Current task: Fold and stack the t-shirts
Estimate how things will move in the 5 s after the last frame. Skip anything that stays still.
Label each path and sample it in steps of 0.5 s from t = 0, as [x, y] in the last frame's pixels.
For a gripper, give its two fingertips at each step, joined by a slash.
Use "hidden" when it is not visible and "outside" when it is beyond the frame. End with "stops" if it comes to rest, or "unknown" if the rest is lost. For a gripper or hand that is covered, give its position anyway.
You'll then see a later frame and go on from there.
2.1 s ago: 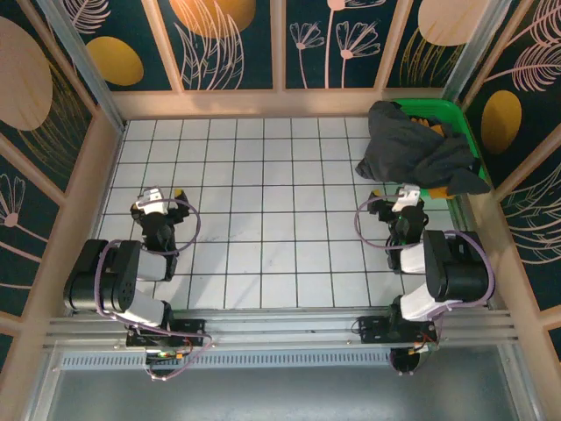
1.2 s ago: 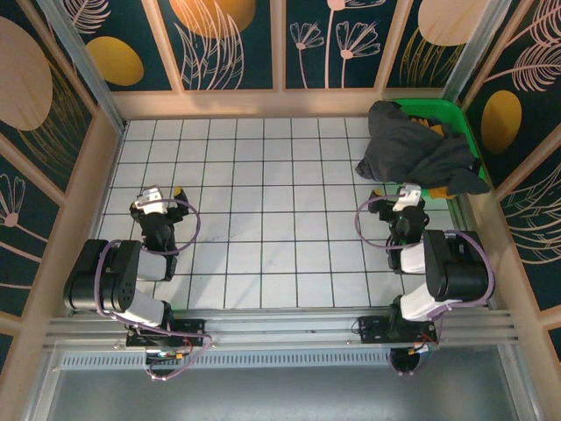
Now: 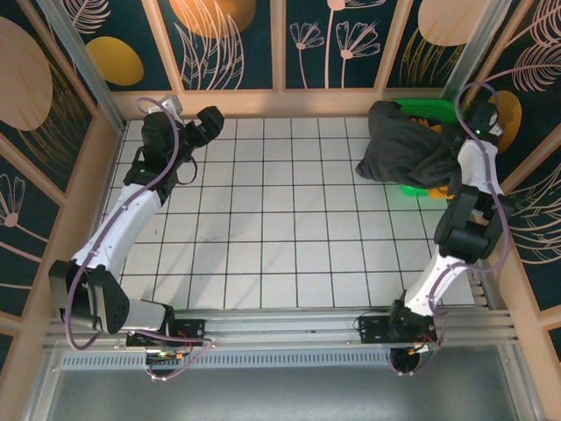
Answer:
dark grey t-shirt: [415, 152] [412, 149] [379, 141] [327, 145] [276, 161] [266, 164] stops
robot's left gripper: [179, 123]/[206, 111] [185, 128]/[207, 119] [185, 133]/[207, 124] [152, 137]/[179, 123] [170, 153]/[193, 138] [176, 180]/[193, 164] [189, 194]/[196, 188] [190, 169]/[190, 169] [176, 117]/[176, 116] [167, 108]/[183, 97] [180, 184]/[197, 173]
robot's right gripper: [476, 141]/[488, 163] [465, 139]/[466, 141] [425, 98]/[427, 100] [261, 100]/[274, 107] [330, 126]/[341, 137] [335, 142]/[347, 153] [340, 150]/[352, 161] [348, 162]/[348, 162] [360, 136]/[360, 136] [360, 148]/[360, 148] [359, 154]/[359, 154]

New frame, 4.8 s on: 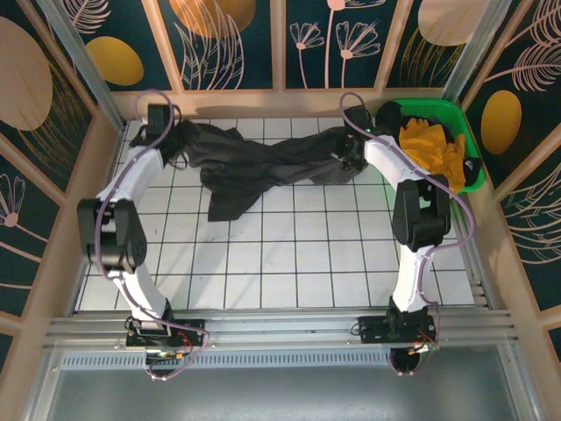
dark grey t-shirt: [265, 165] [265, 165] [260, 171] [256, 178] [252, 184] [252, 186] [252, 186] [253, 186] [255, 187] [258, 191] [260, 198]
robot's left gripper: [167, 144]/[184, 132] [199, 199]/[212, 192] [214, 196]/[215, 196] [182, 168]/[182, 168] [156, 209]/[156, 209] [154, 210]/[154, 210] [154, 214]/[154, 214] [155, 213]/[155, 213] [157, 213]/[157, 213] [161, 222]/[161, 222] [159, 238]/[159, 238]
robot's right gripper: [359, 154]/[360, 154] [359, 158]/[359, 158] [358, 160]/[359, 160] [359, 152]/[359, 153] [330, 203]/[331, 204] [358, 203]/[369, 210] [359, 210]/[368, 216] [362, 204]/[363, 204] [385, 194]/[385, 195] [386, 235]/[386, 235] [388, 240]/[388, 241]

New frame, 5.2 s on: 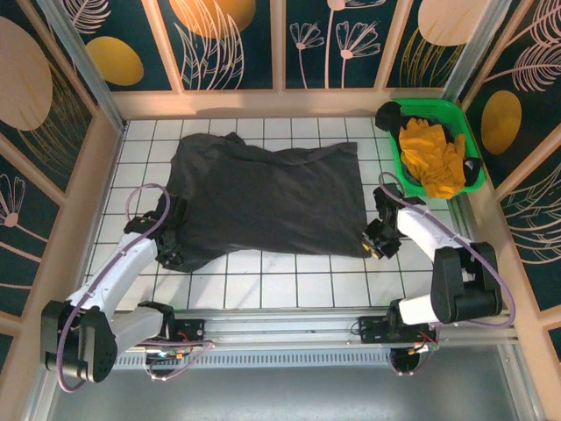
dark grey t-shirt: [261, 200] [262, 200] [262, 201] [264, 201] [268, 201] [271, 202] [271, 202] [272, 145] [268, 140] [265, 138] [263, 120]
robot's left gripper: [160, 243]/[160, 243] [159, 244]/[159, 244] [159, 243]/[159, 243] [173, 247]/[186, 236] [156, 229]/[169, 218] [172, 257]/[183, 247] [181, 244]/[181, 244] [156, 132]/[156, 132] [95, 96]/[95, 96] [120, 85]/[120, 85] [98, 38]/[98, 38]
robot's right gripper: [388, 245]/[393, 250] [377, 242]/[383, 255] [376, 248]/[382, 261] [402, 238]/[402, 238] [405, 234]/[406, 234] [405, 234]/[405, 234] [401, 232]/[402, 232] [409, 126]/[410, 127] [450, 91]/[450, 92] [427, 73]/[427, 73] [436, 50]/[437, 51]

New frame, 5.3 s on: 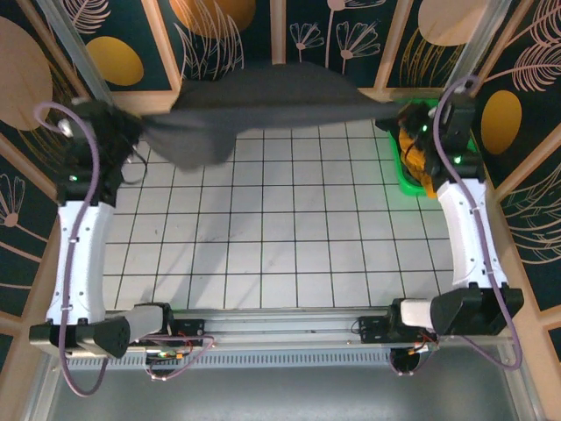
dark grey t-shirt: [261, 109] [272, 179] [272, 181] [272, 181] [271, 182] [269, 185] [266, 187] [266, 189] [266, 189] [267, 194] [270, 192]
robot's left gripper: [116, 121]/[116, 121] [153, 215]/[165, 202] [203, 257]/[215, 248] [220, 267]/[231, 263] [241, 274]/[253, 272] [233, 275]/[233, 275] [187, 273]/[187, 273] [182, 266]/[182, 266] [181, 266]/[181, 266] [177, 266]/[178, 266] [183, 245]/[183, 245]
robot's right gripper: [433, 110]/[433, 111] [404, 189]/[415, 204] [404, 206]/[414, 219] [402, 204]/[412, 217] [402, 205]/[412, 217] [409, 203]/[418, 215] [406, 212]/[414, 223] [401, 225]/[406, 231] [401, 228]/[402, 229] [409, 238]/[410, 238] [408, 241]/[408, 242]

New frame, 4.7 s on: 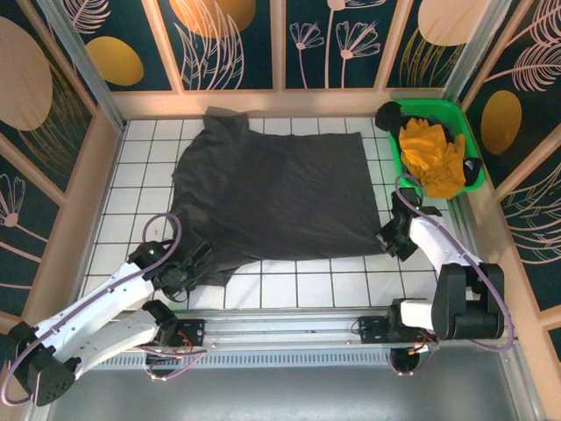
dark grey t-shirt: [269, 198] [271, 188] [272, 179] [272, 176] [272, 175] [272, 175] [272, 175] [272, 175] [271, 183] [271, 203] [271, 203]
robot's left gripper: [177, 268]/[177, 268] [182, 222]/[182, 222] [169, 187]/[169, 187] [170, 182]/[170, 182] [162, 179]/[179, 173] [149, 210]/[167, 201] [156, 227]/[169, 220] [157, 223]/[162, 220] [153, 223]/[153, 223] [148, 252]/[150, 250] [141, 222]/[156, 206]
robot's right gripper: [408, 248]/[409, 249] [406, 224]/[406, 224] [401, 193]/[401, 194] [396, 183]/[396, 183] [390, 175]/[394, 180] [392, 194]/[402, 205] [393, 207]/[401, 218] [391, 208]/[392, 210] [395, 219]/[395, 219] [400, 248]/[401, 248] [379, 204]/[390, 213]

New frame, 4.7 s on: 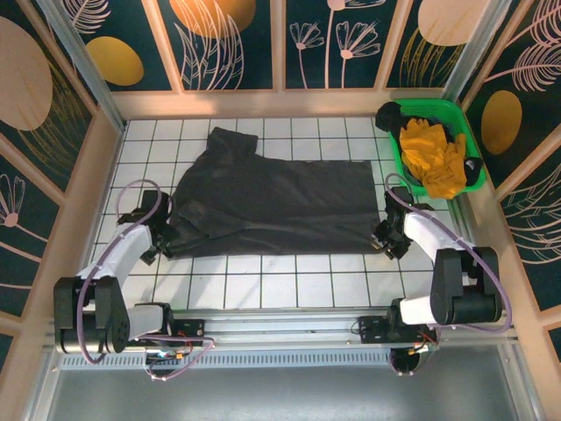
dark grey t-shirt: [271, 203] [271, 203] [271, 203] [271, 203] [271, 203] [271, 203] [271, 203] [271, 203] [270, 203] [266, 204] [248, 217]
robot's left gripper: [136, 251]/[155, 238] [172, 232]/[185, 215] [201, 238]/[206, 224] [203, 230]/[204, 230] [215, 195]/[215, 195] [224, 196]/[224, 196] [229, 195]/[229, 195] [218, 193]/[238, 193] [192, 210]/[204, 205] [177, 233]/[186, 227] [153, 248]/[162, 239]
robot's right gripper: [399, 245]/[405, 251] [344, 194]/[356, 202] [326, 193]/[338, 200] [327, 193]/[337, 200] [330, 191]/[340, 197] [330, 193]/[340, 199] [330, 195]/[339, 201] [331, 195]/[341, 201] [361, 210]/[368, 218] [357, 222]/[366, 228] [339, 232]/[349, 238]

